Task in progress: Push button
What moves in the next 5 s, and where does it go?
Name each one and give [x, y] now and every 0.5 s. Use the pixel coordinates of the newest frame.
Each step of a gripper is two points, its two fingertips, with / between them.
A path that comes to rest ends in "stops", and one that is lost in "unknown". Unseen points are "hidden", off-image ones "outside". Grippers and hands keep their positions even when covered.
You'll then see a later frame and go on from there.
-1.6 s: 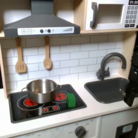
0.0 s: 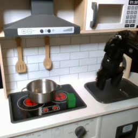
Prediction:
gripper: [100, 88]/[111, 85] [92, 80]/[103, 77] [85, 71]/[89, 70] [78, 65]/[78, 65] [71, 59]/[71, 59] [65, 52]/[65, 52] [60, 47]/[60, 47] [55, 42]/[55, 42] [53, 38]/[53, 38] [51, 35]/[51, 35] [48, 33]/[48, 33]

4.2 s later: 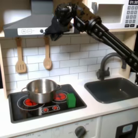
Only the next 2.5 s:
gripper: [52, 37]/[52, 37] [50, 34]/[50, 34] [47, 34]/[47, 34] [47, 35]/[47, 35] [47, 34]/[47, 34] [48, 34]/[48, 34]

